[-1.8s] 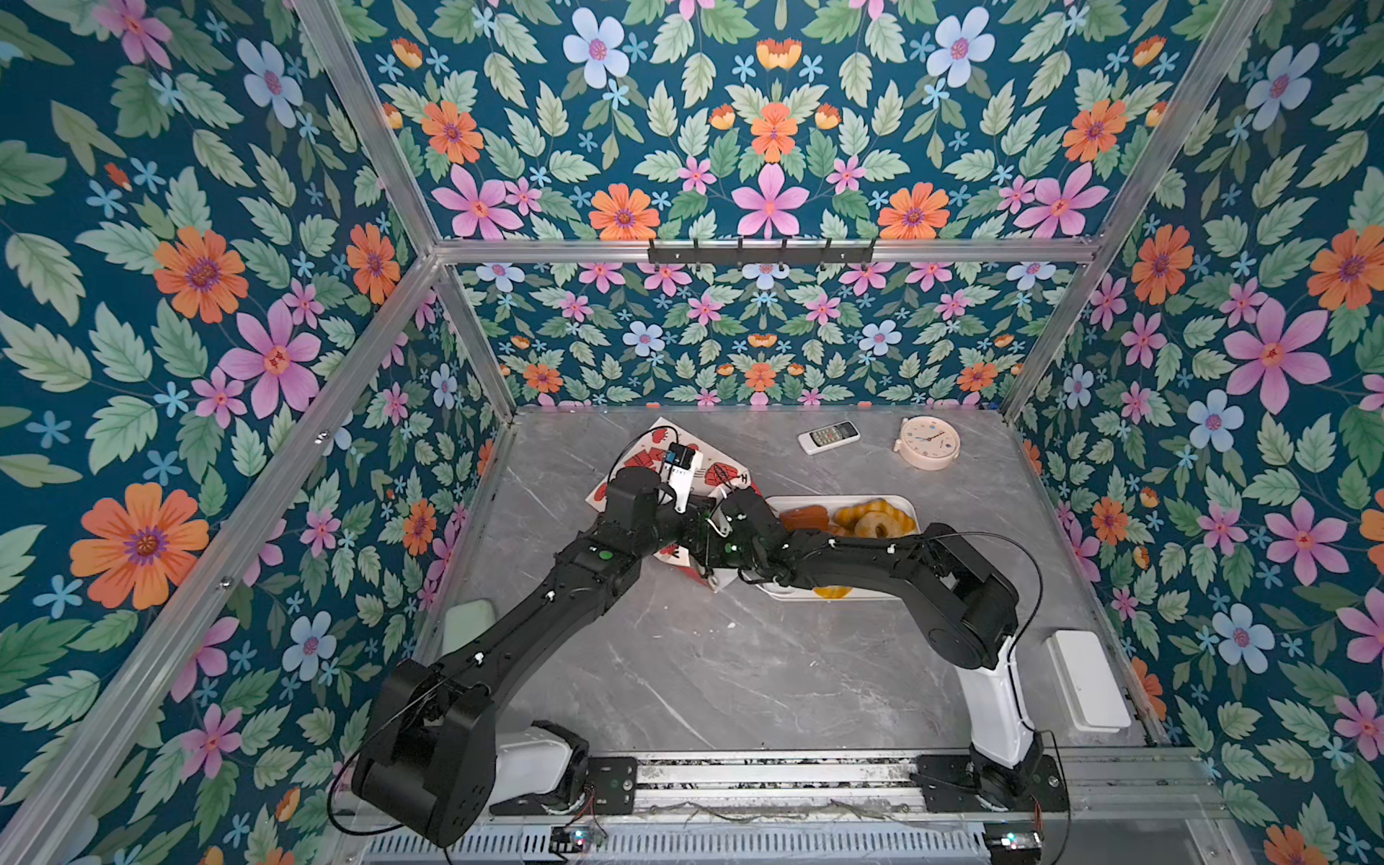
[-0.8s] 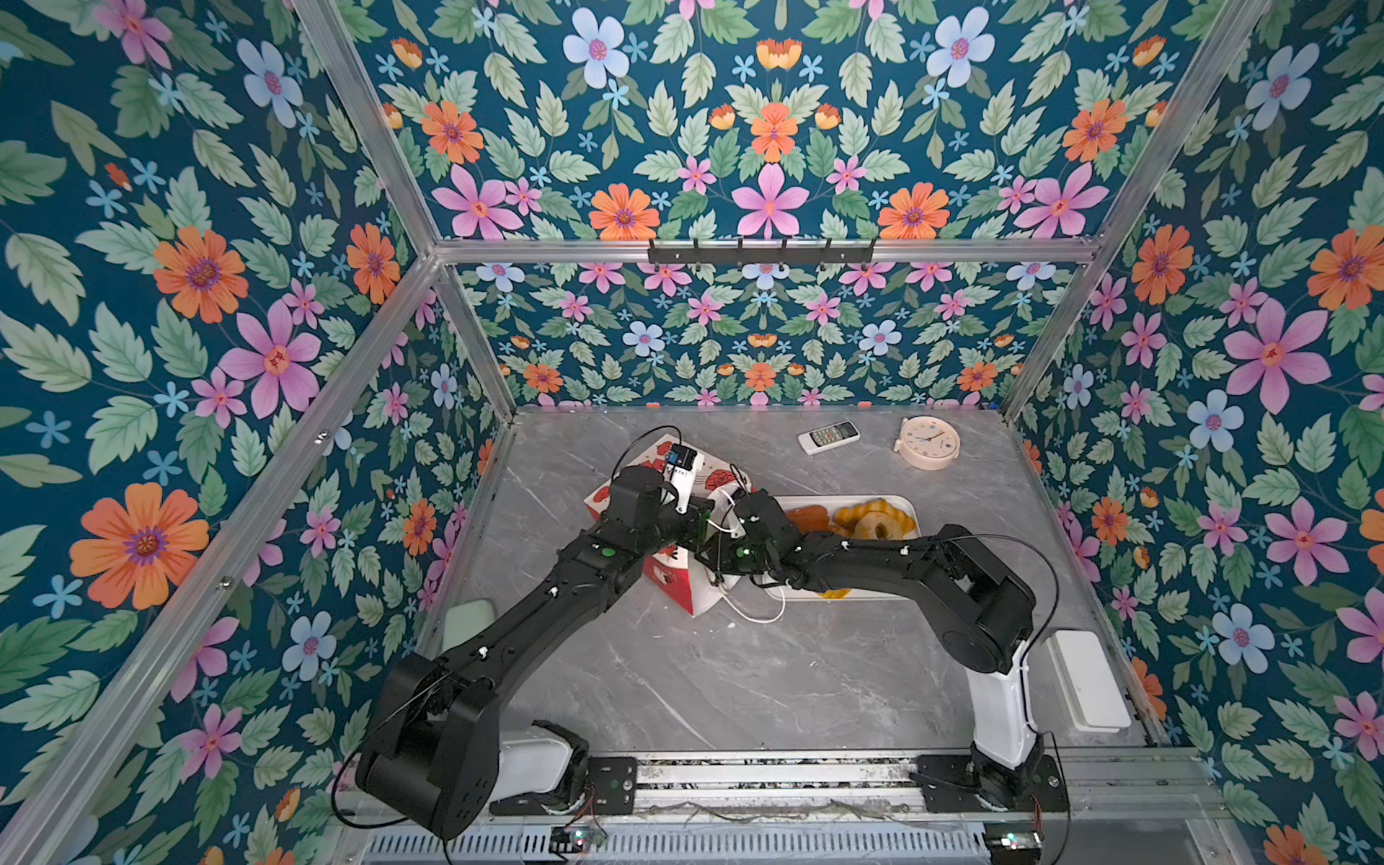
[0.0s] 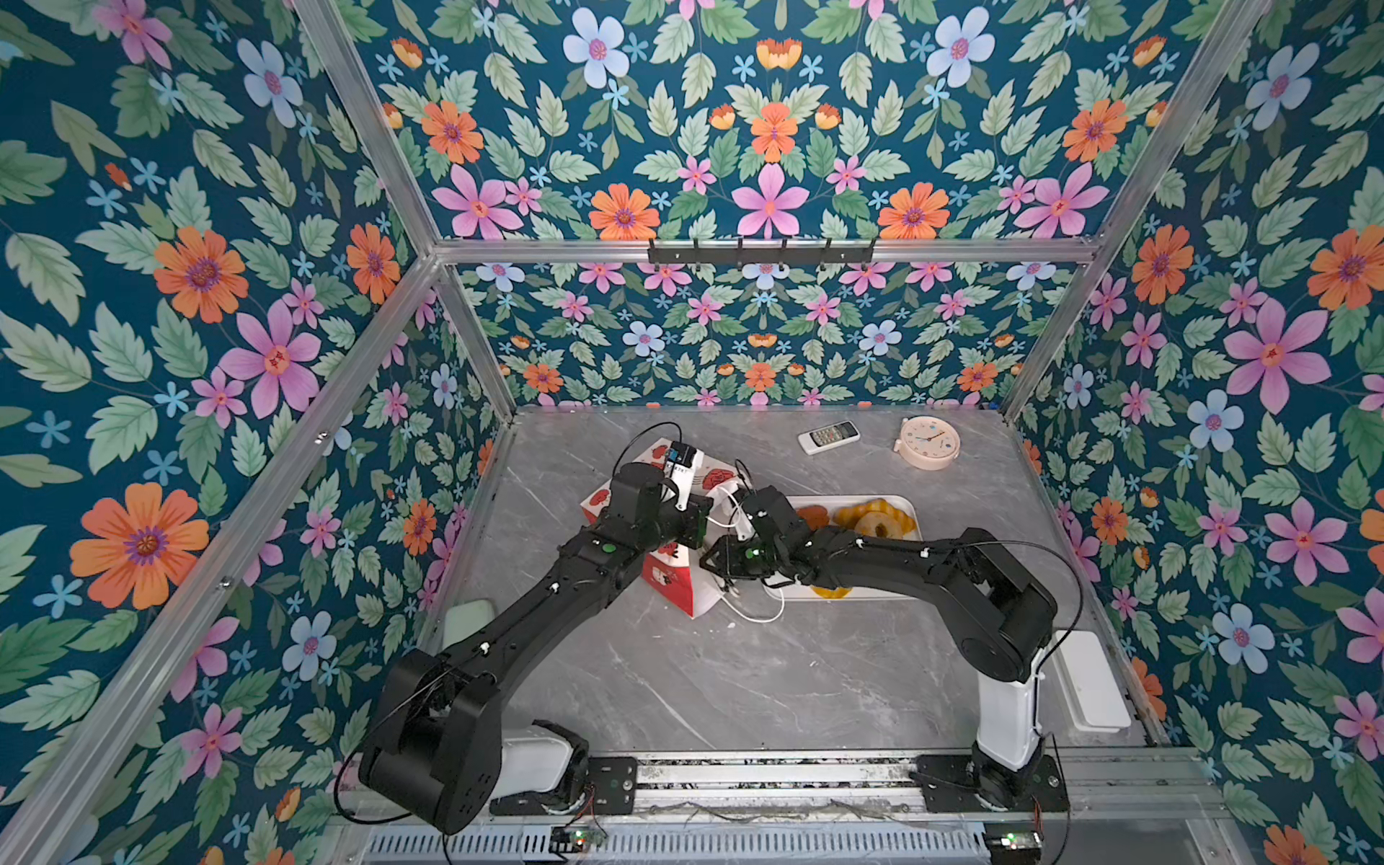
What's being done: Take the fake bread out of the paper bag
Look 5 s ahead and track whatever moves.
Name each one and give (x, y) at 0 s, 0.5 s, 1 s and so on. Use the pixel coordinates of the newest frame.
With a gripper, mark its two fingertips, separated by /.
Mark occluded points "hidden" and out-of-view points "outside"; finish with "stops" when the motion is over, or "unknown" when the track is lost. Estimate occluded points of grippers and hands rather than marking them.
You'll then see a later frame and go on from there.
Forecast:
white-tipped tongs: (703, 547) (703, 547) (705, 541) (701, 536) (701, 536) (696, 534) (695, 534) (702, 540) (722, 553) (744, 563) (768, 571)
robot's right gripper: (702, 562)/(713, 562) (700, 561)/(714, 561) (710, 545)/(724, 546) (705, 541)/(718, 543) (704, 536)/(718, 538) (696, 540)/(707, 542) (692, 544)/(700, 545) (700, 549)/(707, 550) (720, 559)/(728, 560) (737, 570)/(745, 570) (768, 584)/(776, 584)

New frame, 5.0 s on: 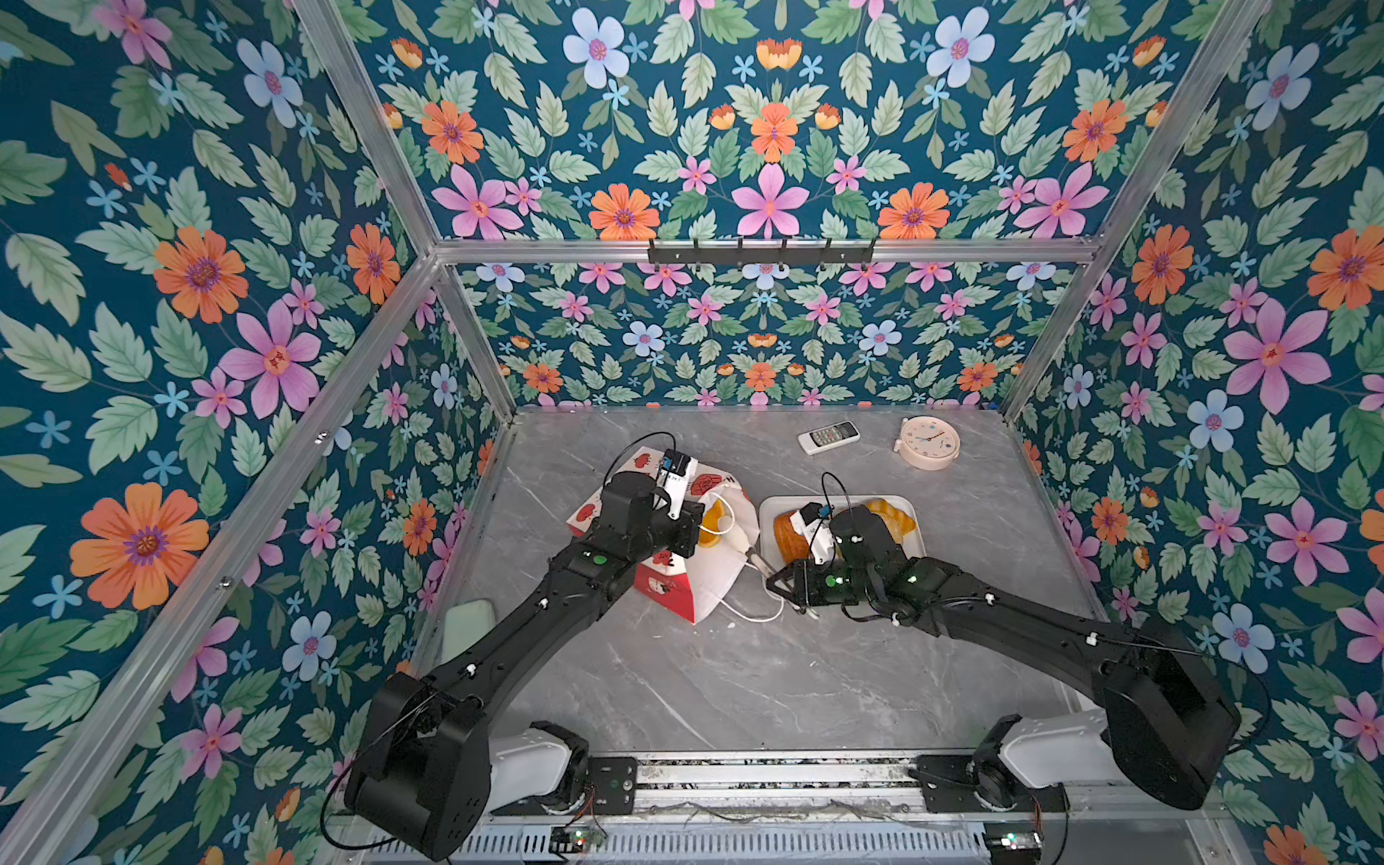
white-tipped tongs: (768, 571) (794, 577) (850, 573) (894, 583) (895, 578) (885, 569) (852, 571) (839, 573) (834, 569) (781, 585) (743, 582)
small round striped bun: (712, 523) (737, 532) (798, 525) (849, 537) (850, 538) (841, 536) (830, 534) (822, 534) (820, 536) hidden hidden
robot's right gripper: (768, 584)/(776, 584) (803, 602)/(812, 601) (858, 603)/(869, 602) (903, 614)/(917, 613) (895, 608)/(910, 606) (885, 604)/(899, 602) (860, 601)/(872, 598) (846, 599)/(858, 597) (839, 593)/(851, 591) (794, 613)/(804, 609) (742, 596)/(752, 593)

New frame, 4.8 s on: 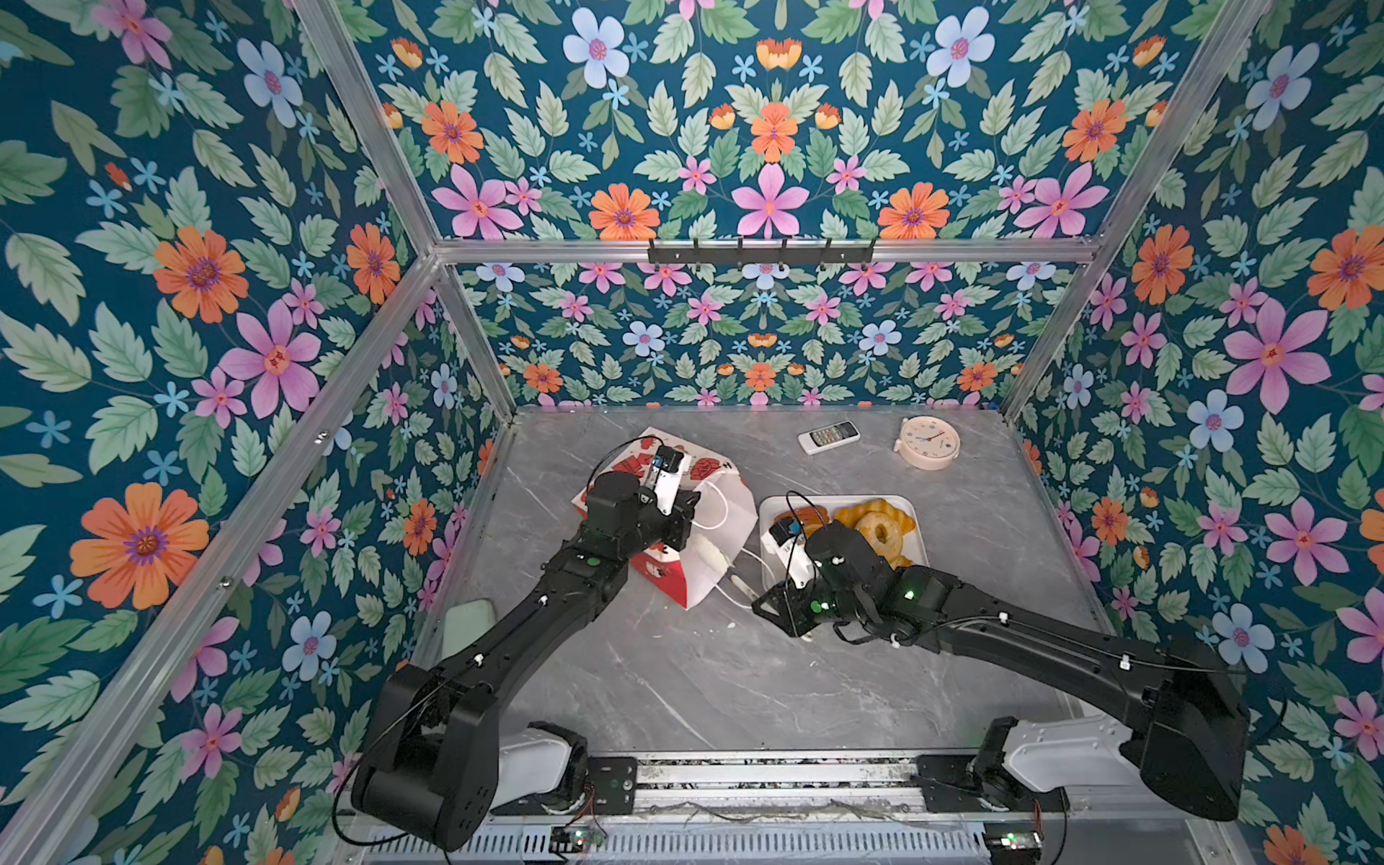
white-tipped tongs: (746, 588) (738, 573) (728, 559) (714, 552) (704, 545) (701, 538) (690, 528) (694, 534) (717, 546) (741, 558) (775, 566)
robot's right gripper: (754, 606)/(763, 602) (729, 586)/(739, 583) (724, 571)/(740, 574) (704, 556)/(719, 562) (696, 548)/(709, 556) (692, 533)/(703, 542) (680, 527)/(690, 535) (688, 541)/(693, 545) (714, 560)/(721, 563) (747, 575)/(754, 576) (778, 594)/(785, 596)

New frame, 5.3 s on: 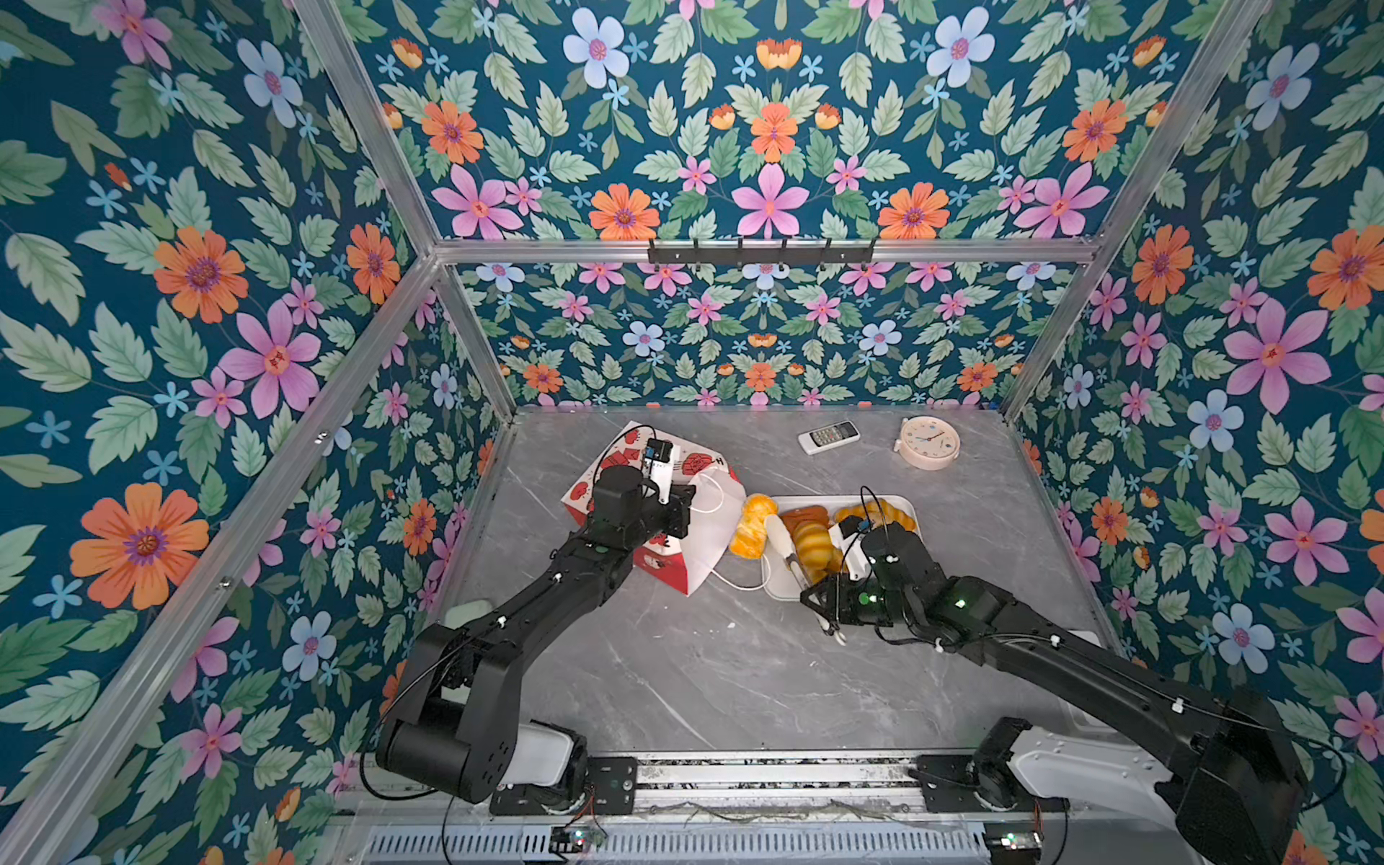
red and white paper bag: (655, 506) (644, 512) (637, 516) (631, 519) (624, 519) stops
white-tipped tongs: (796, 571) (862, 574) (875, 579) (852, 585) (839, 584) (828, 580) (827, 579) (824, 575) (825, 570) (819, 566) (817, 561)
oblong striped bread roll: (752, 525) (816, 521) (823, 528) (793, 544) (784, 557) (779, 560) (780, 560) (778, 558) stops
robot's left gripper: (692, 488)/(692, 488) (680, 497)/(680, 497) (677, 502)/(677, 502) (670, 502)/(670, 502) (665, 505)/(665, 505) stops
robot's right gripper: (802, 597)/(810, 599) (868, 591)/(877, 593) (891, 609)/(900, 611) (860, 608)/(868, 608) (848, 608)/(857, 606) (835, 599)/(845, 596) (837, 599)/(847, 596) (833, 593)/(843, 590) (834, 589)/(845, 585) (826, 585)/(837, 582) (827, 580)/(844, 575)

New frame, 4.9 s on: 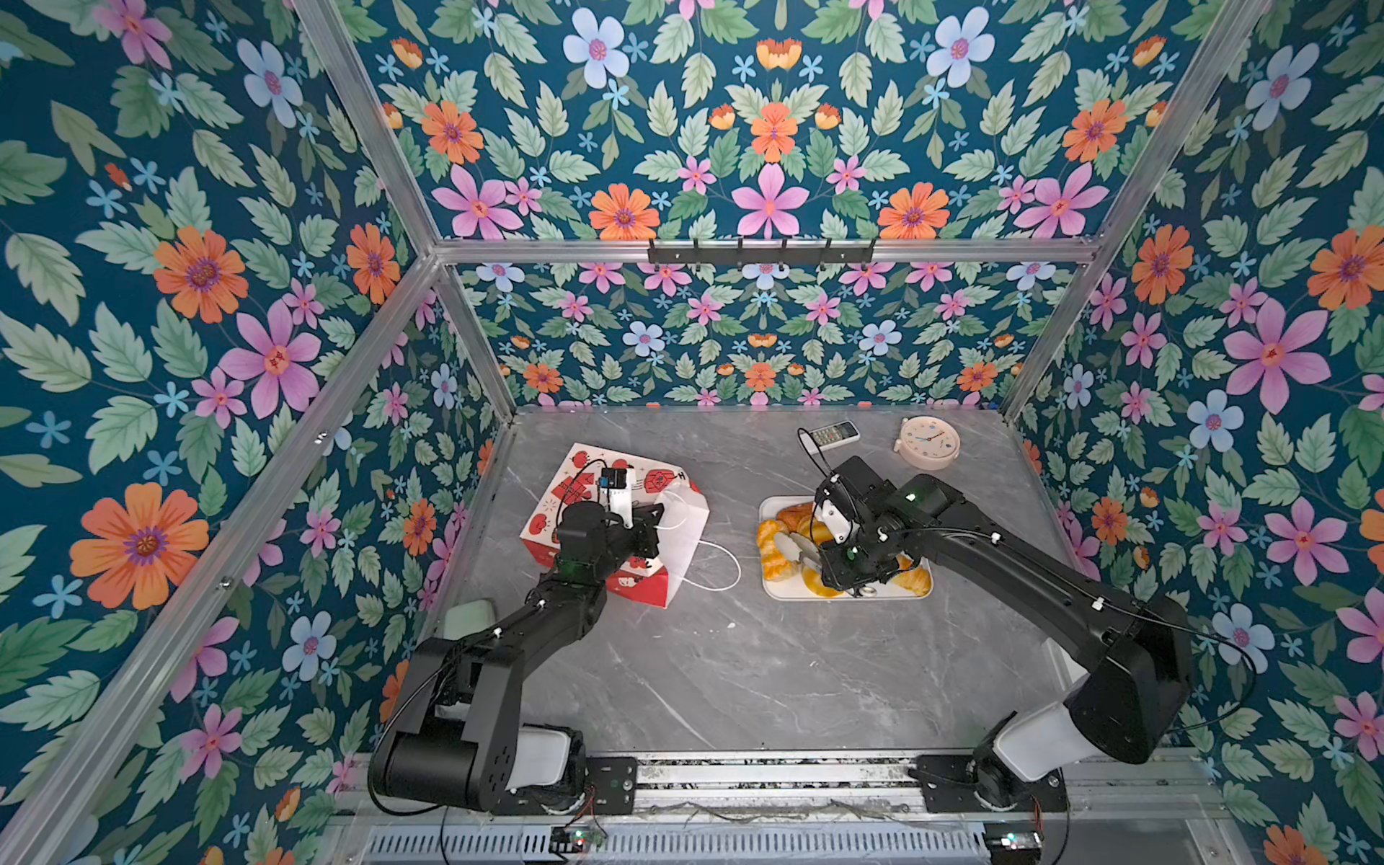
red and white paper bag: (616, 523) (618, 523) (641, 503) (669, 494) (697, 490) (706, 487) (692, 492) stops
white-tipped tongs: (815, 564) (822, 546) (929, 569) (955, 579) stops
robot's left gripper: (659, 506)/(659, 506) (659, 505)/(659, 505) (658, 481)/(658, 481) (655, 457)/(655, 457) (662, 453)/(662, 453) (673, 447)/(673, 447) (666, 436)/(666, 434) (657, 443)/(657, 443) (653, 428)/(653, 428) (656, 439)/(655, 438) (642, 438)/(642, 432)
robot's right gripper: (826, 581)/(842, 576) (828, 570)/(844, 566) (920, 549)/(937, 552) (959, 596)/(973, 603) (950, 589)/(992, 613) (949, 586)/(991, 610) (944, 585)/(985, 609) stops

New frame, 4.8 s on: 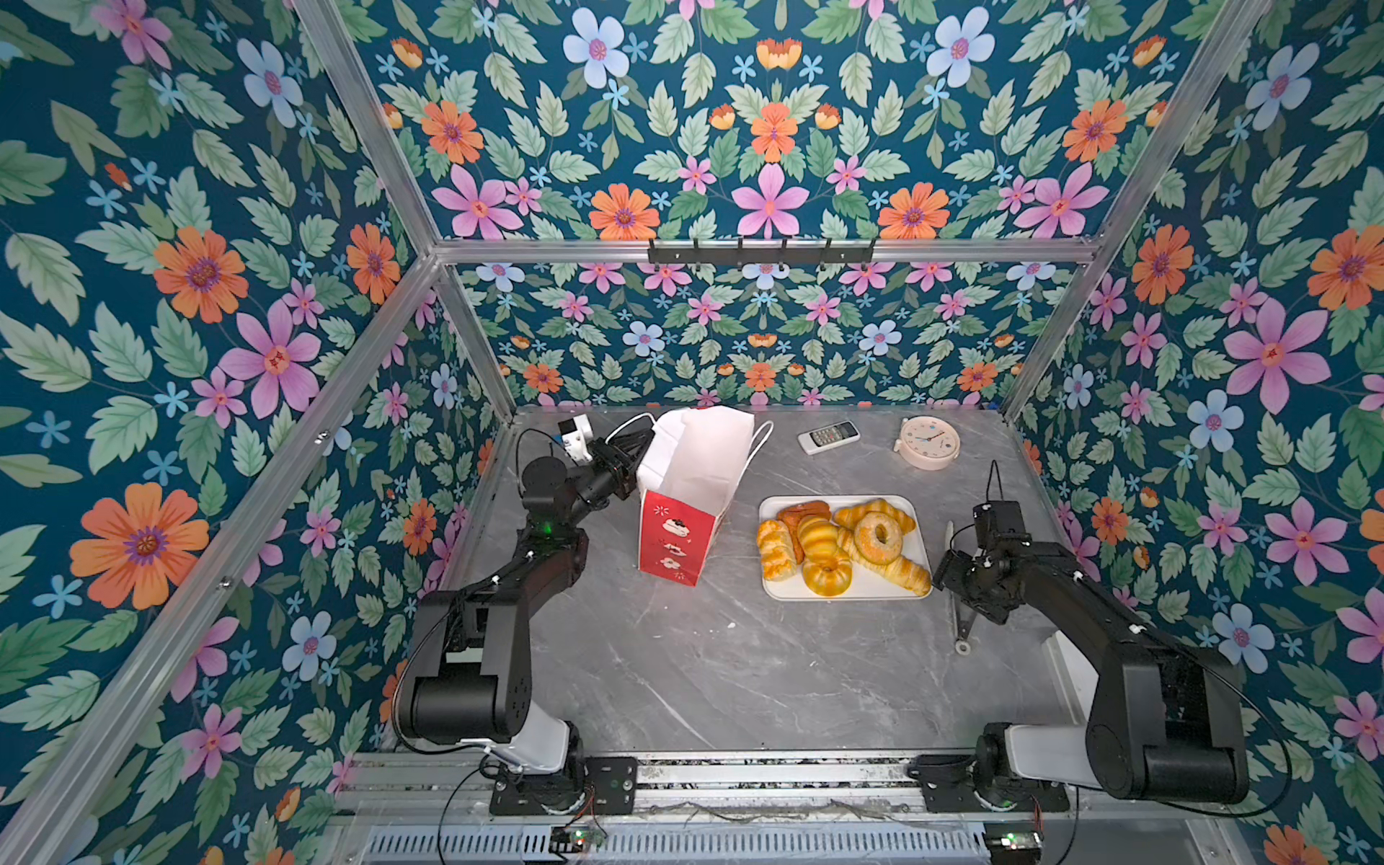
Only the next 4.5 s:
red and white paper bag: (690, 493) (678, 494) (667, 495) (658, 495) stops
robot's left gripper: (649, 433)/(649, 430) (631, 446)/(636, 431) (608, 484)/(633, 455) (580, 492)/(618, 467) (518, 465)/(574, 450) (478, 552)/(533, 521) (519, 567)/(568, 547) (536, 534)/(585, 523) stops
robot's right gripper: (937, 583)/(977, 606) (934, 584)/(973, 607) (934, 582)/(973, 605) (933, 582)/(972, 605) (938, 571)/(977, 594) (940, 554)/(985, 570) (921, 545)/(977, 559) (933, 548)/(990, 558) (939, 524)/(994, 537) (935, 530)/(989, 542)

